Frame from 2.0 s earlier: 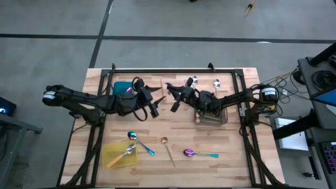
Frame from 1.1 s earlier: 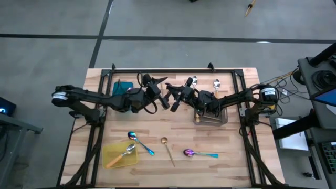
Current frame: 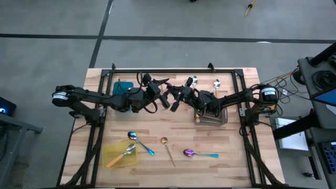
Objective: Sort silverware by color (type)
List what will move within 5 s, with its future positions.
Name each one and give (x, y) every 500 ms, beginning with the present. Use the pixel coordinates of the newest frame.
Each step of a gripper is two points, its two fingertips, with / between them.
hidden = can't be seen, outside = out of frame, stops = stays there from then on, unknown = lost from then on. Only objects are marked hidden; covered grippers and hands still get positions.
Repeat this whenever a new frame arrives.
iridescent rainbow spoon: (168, 89) (168, 89) (168, 89) (169, 89) (168, 90) (162, 91) (162, 104) (168, 104) (170, 104) (169, 102) (171, 89)
robot's left gripper: (169, 78)/(174, 84) (169, 79)/(174, 86) (172, 81)/(176, 88) (173, 83)/(175, 85) (173, 85)/(173, 85) (164, 85)/(164, 85) (162, 101)/(162, 101) (170, 102)/(170, 102) (173, 102)/(173, 102) (172, 97)/(173, 100) (165, 86)/(168, 92)
robot's right gripper: (167, 86)/(167, 86) (167, 85)/(167, 85) (167, 85)/(168, 85) (167, 85)/(167, 85) (167, 86)/(168, 85) (166, 88)/(169, 83) (169, 107)/(169, 101) (169, 106)/(169, 101) (169, 103)/(169, 102) (169, 98)/(169, 98) (175, 80)/(176, 80)

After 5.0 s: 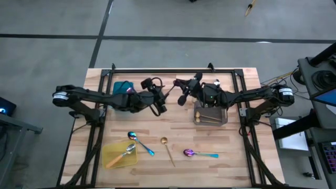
iridescent rainbow spoon: (171, 89) (171, 89) (171, 89) (168, 88) (146, 82) (135, 86) (128, 92) (123, 96) stops
robot's left gripper: (165, 86)/(168, 92) (171, 84)/(175, 89) (172, 86)/(172, 86) (169, 87)/(169, 87) (144, 84)/(144, 84) (119, 93)/(119, 93) (115, 97)/(115, 97) (117, 98)/(117, 98) (120, 97)/(120, 98) stops
robot's right gripper: (175, 80)/(176, 80) (176, 80)/(176, 80) (176, 80)/(176, 80) (175, 80)/(178, 77) (184, 78)/(188, 74) stops

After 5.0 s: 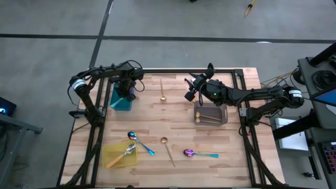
robot's left gripper: (120, 97)/(121, 98) (131, 87)/(133, 89) (149, 86)/(151, 89) (149, 84)/(151, 87) stops
robot's right gripper: (185, 78)/(189, 74) (183, 83)/(186, 78) (180, 83)/(182, 79) (176, 83)/(178, 81) (177, 80)/(178, 79) (187, 80)/(189, 79) (190, 79)/(195, 78) (189, 83)/(195, 81) (189, 85)/(195, 83) (190, 87)/(195, 85) (190, 89)/(193, 88)

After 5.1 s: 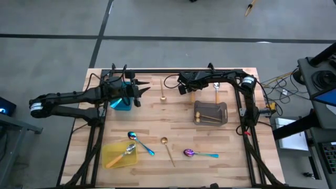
silver spoon with wooden handle: (192, 89) (191, 90) (184, 88) (181, 90) (178, 92) (179, 92) (179, 92) (179, 92) (180, 91) stops
robot's right gripper: (190, 88)/(193, 88) (189, 88)/(189, 87) (184, 82)/(184, 82) (178, 79)/(178, 79) (178, 82)/(178, 82) (178, 82)/(179, 81) (177, 85)/(181, 82) (176, 86)/(181, 84) (177, 91)/(182, 88) (179, 90)/(181, 89) (179, 88)/(180, 88)

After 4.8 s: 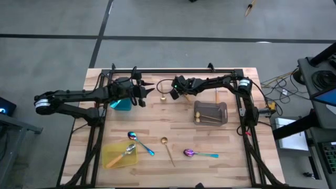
silver spoon with wooden handle: (182, 90) (178, 86) (174, 82) (172, 88) (168, 93) (163, 98) (162, 100) (162, 100) (163, 100) (165, 99) (166, 101)
robot's left gripper: (154, 84)/(155, 87) (154, 84)/(155, 88) (156, 87)/(156, 90) (158, 94)/(158, 97) (159, 91)/(158, 96) (163, 91)/(161, 100) (166, 97)/(163, 104) (164, 100)/(164, 100) (165, 102)/(165, 102) (166, 101)/(166, 101) (167, 99)/(166, 101)
robot's right gripper: (179, 89)/(180, 89) (177, 84)/(178, 83) (172, 81)/(173, 80) (171, 87)/(171, 86) (169, 91)/(169, 90) (166, 96)/(166, 95) (158, 98)/(159, 97) (159, 98)/(159, 95) (160, 98)/(161, 94) (164, 93)/(165, 89) (165, 92)/(165, 92)

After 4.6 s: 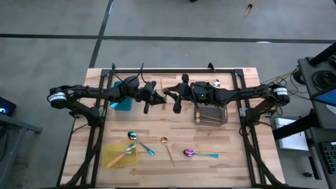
silver spoon with wooden handle: (165, 99) (166, 101) (168, 103) (164, 105) (157, 107) (156, 107) (155, 106) (137, 127) (129, 139) (125, 147) (122, 155)
robot's left gripper: (166, 101)/(166, 101) (167, 98)/(167, 101) (165, 97)/(164, 101) (161, 101)/(162, 107) (158, 100)/(161, 106) (159, 101)/(161, 103) (159, 102)/(159, 103) (137, 125)/(137, 125) (111, 152)/(112, 152) (117, 153)/(117, 154) (119, 156)/(120, 156)
robot's right gripper: (164, 91)/(165, 89) (166, 93)/(166, 93) (175, 92)/(175, 92) (172, 97)/(172, 97) (164, 99)/(164, 99) (164, 99)/(164, 99) (162, 100)/(164, 98) (163, 104)/(166, 99) stops

